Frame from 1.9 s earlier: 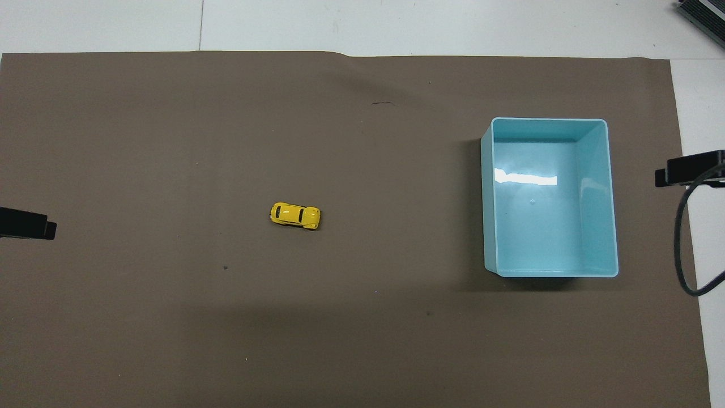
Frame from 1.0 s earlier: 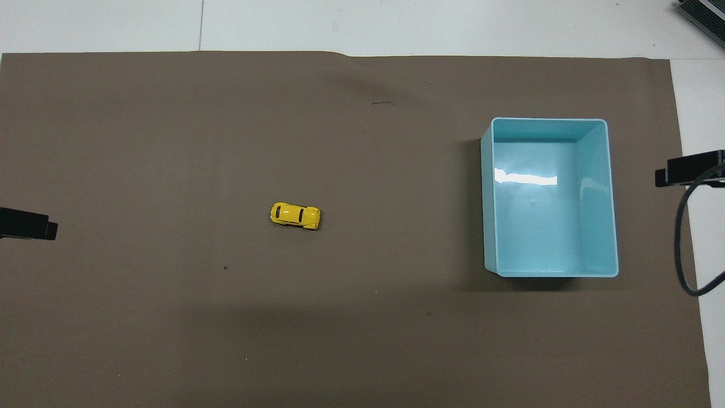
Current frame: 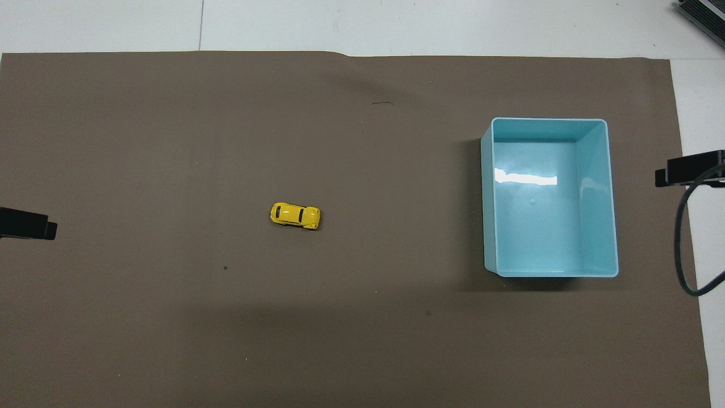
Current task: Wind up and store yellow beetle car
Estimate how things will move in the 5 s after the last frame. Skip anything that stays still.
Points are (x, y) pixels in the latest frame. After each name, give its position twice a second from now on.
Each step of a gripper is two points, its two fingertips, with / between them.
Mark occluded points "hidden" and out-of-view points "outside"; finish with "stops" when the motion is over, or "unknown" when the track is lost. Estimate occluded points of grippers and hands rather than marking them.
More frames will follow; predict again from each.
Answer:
robot's left gripper: (46, 230)/outside (47, 228)/outside (60, 216)/outside (89, 199)/(26, 223) (144, 167)/(99, 209) (173, 160)/(146, 212) (213, 161)/(203, 212) (260, 171)/(259, 215) (273, 174)/(276, 216) (286, 190)/(290, 229) (289, 194)/(292, 232)

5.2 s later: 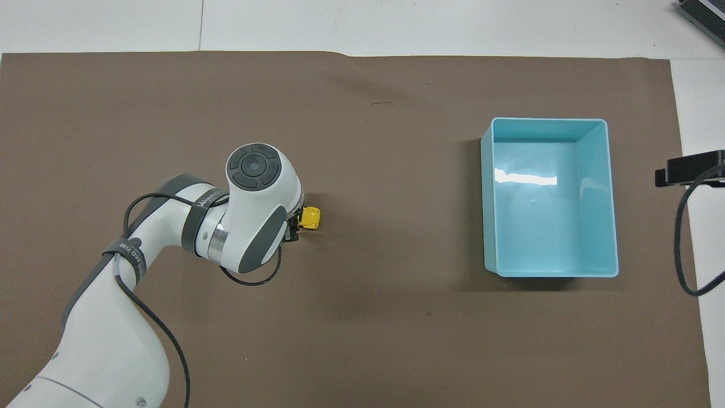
yellow beetle toy car: (296, 215) (296, 214) (295, 214) (279, 209) (267, 206) (264, 206) (259, 206) (271, 205) (291, 205) (385, 201) (447, 198)
robot's left gripper: (290, 201)/(292, 226) (291, 204)/(292, 223) (289, 204)/(291, 223) (271, 199)/(273, 218) (257, 196)/(260, 215) (254, 195)/(256, 214) (251, 195)/(254, 214) (240, 181)/(246, 218) (235, 178)/(242, 215) stops

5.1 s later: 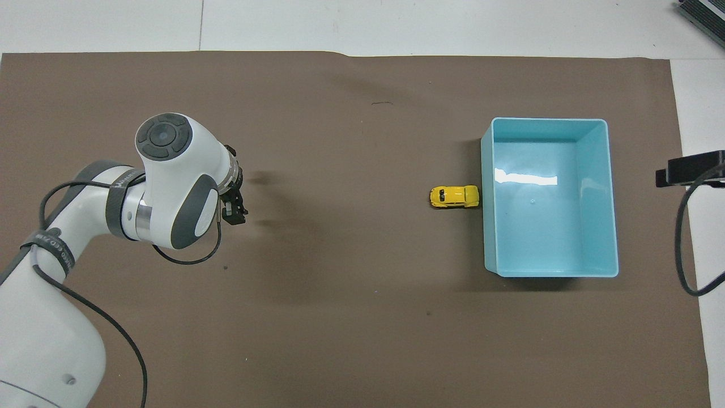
robot's left gripper: (235, 172)/(241, 211) (232, 162)/(233, 203) (229, 158)/(225, 202) (205, 158)/(189, 202) (192, 165)/(159, 204) (171, 173)/(125, 198) (149, 187)/(96, 195) (112, 191)/(54, 194) (78, 194)/(13, 194) (57, 203)/outside (68, 212)/outside
robot's right gripper: outside/(662, 178) outside/(662, 187) (716, 181)/(652, 198) (691, 172)/(638, 207) (639, 160)/(599, 204) (575, 146)/(556, 198) (538, 145)/(533, 196) (512, 150)/(512, 199) (489, 162)/(491, 209) (476, 169)/(477, 214) (471, 171)/(473, 214)

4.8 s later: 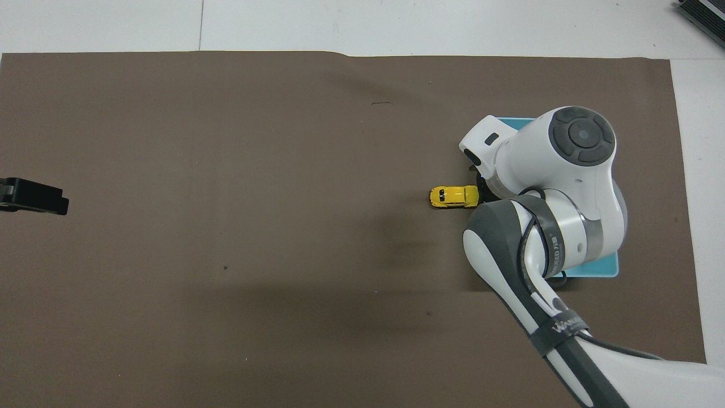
yellow beetle toy car: (454, 197) (454, 197) (454, 197) (454, 197) (454, 197) (454, 198) (448, 204) (456, 195) (462, 187) (492, 186) (542, 185)
robot's left gripper: (65, 213)/outside (65, 212)/outside (65, 205)/outside (73, 206)/(6, 202) (76, 206)/(10, 202) (71, 204)/(5, 200) (65, 203)/outside stops
robot's right gripper: (474, 172)/(476, 215) (466, 172)/(468, 214) (460, 175)/(462, 215) (450, 180)/(452, 218) (450, 184)/(453, 222) (450, 191)/(451, 212) (444, 195)/(446, 214) (450, 186)/(453, 206) (457, 178)/(459, 199) (497, 174)/(499, 196) (542, 177)/(546, 199)

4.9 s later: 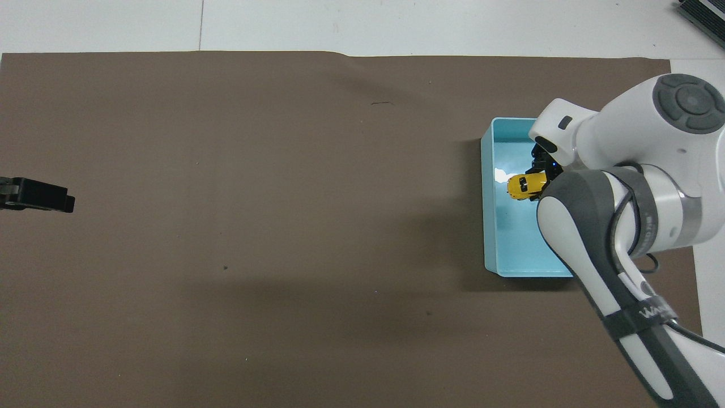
yellow beetle toy car: (539, 184) (555, 195) (559, 206) (557, 209) (552, 209) (547, 211) (542, 213) stops
robot's right gripper: (537, 176)/(541, 198) (548, 189)/(552, 210) (554, 200)/(558, 221) (550, 199)/(554, 220) (544, 201)/(547, 221) (541, 202)/(544, 222) (537, 202)/(541, 221) (535, 203)/(538, 222) (535, 203)/(538, 222) (535, 200)/(539, 225) (535, 193)/(543, 231)

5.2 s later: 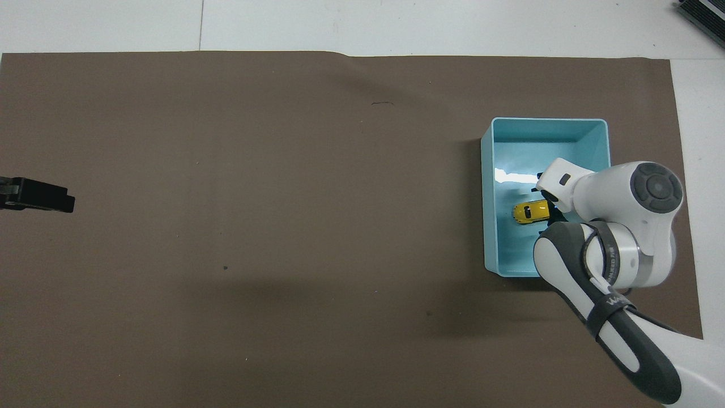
robot's right gripper: (536, 191)/(543, 230) (540, 187)/(548, 227) (548, 179)/(556, 220) (553, 174)/(561, 216) (564, 170)/(572, 215) (574, 169)/(581, 214) (594, 163)/(594, 213) (609, 165)/(596, 215) (629, 169)/(604, 215) (654, 179)/(608, 209) (640, 186)/(587, 209)

